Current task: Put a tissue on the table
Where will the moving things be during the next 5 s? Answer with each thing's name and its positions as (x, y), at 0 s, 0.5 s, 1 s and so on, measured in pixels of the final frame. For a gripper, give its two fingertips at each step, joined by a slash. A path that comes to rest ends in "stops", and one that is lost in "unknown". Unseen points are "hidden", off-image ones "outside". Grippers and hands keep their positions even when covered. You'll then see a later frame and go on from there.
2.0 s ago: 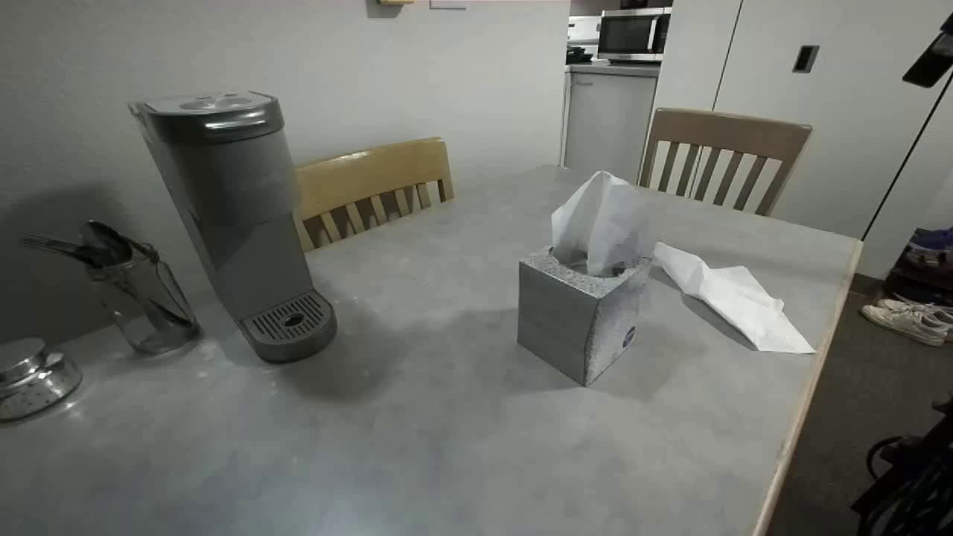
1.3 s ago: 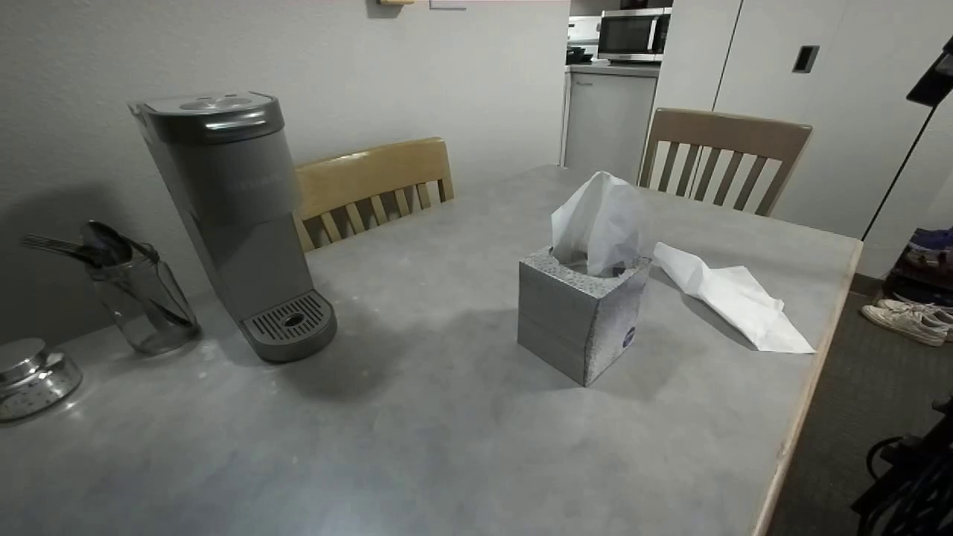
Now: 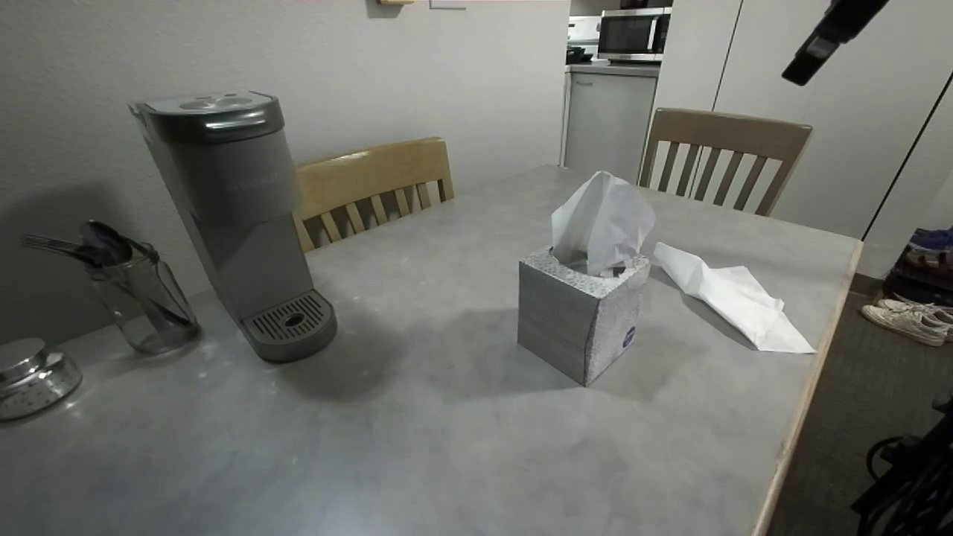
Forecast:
gripper: (802, 57)/(792, 78) (724, 43)/(713, 61) (662, 31)/(653, 46) (659, 33)/(650, 48) (658, 53)/(647, 69) (619, 80)/(602, 101) (570, 114)/(543, 135) (569, 121)/(542, 145) (594, 136)/(563, 160) (606, 169)/(570, 190) (614, 211)/(582, 230)

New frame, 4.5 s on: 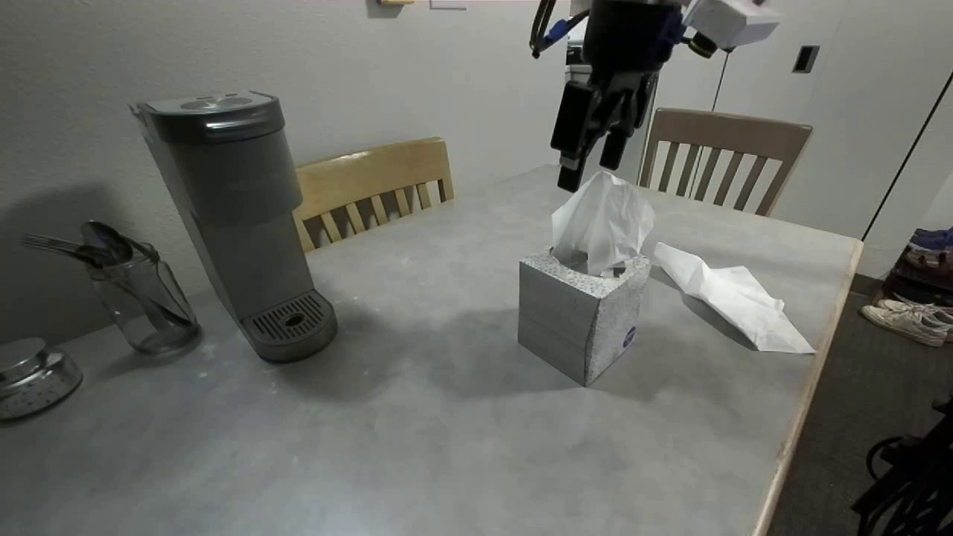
white tissue: (602, 225) (598, 226) (594, 227) (590, 228) (582, 217) (572, 185) (577, 122) (609, 81) (650, 68) (684, 90) (698, 139)
gripper: (605, 166)/(569, 187) (615, 209)/(581, 229) (600, 222)/(585, 231) (589, 227)/(588, 228) (581, 216)/(581, 216) (570, 149)/(570, 149) (587, 69)/(587, 69) (631, 21)/(630, 21) (674, 17)/(674, 17) (706, 44)/(706, 45) (717, 101)/(717, 101)

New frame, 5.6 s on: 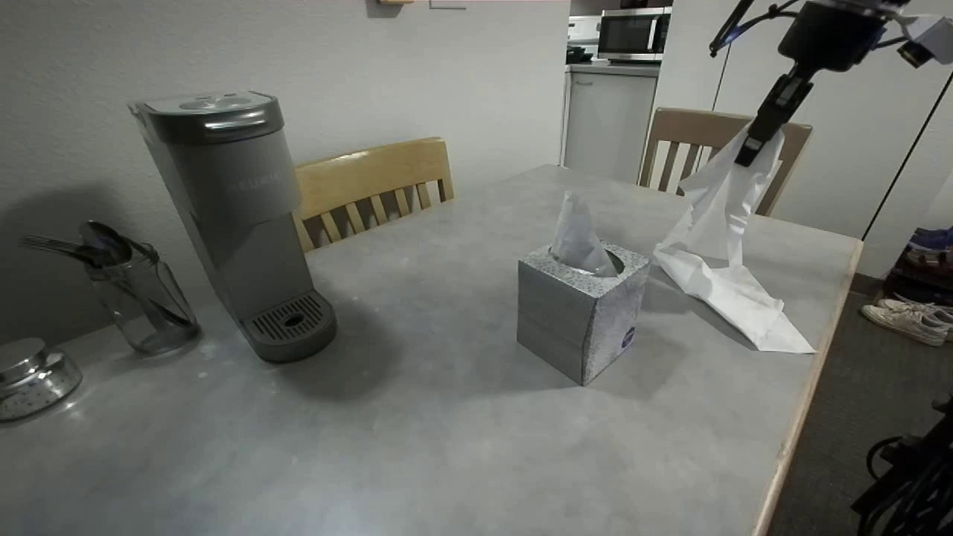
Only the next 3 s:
white tissue: (719, 201) (742, 240) (765, 262) (755, 264) (744, 263) (739, 270) (730, 279)
gripper: (742, 161)/(741, 161) (774, 197)/(773, 197) (787, 238)/(787, 238) (767, 248)/(766, 249) (751, 232)/(743, 241) (752, 212)/(738, 227) (746, 166)/(732, 182)

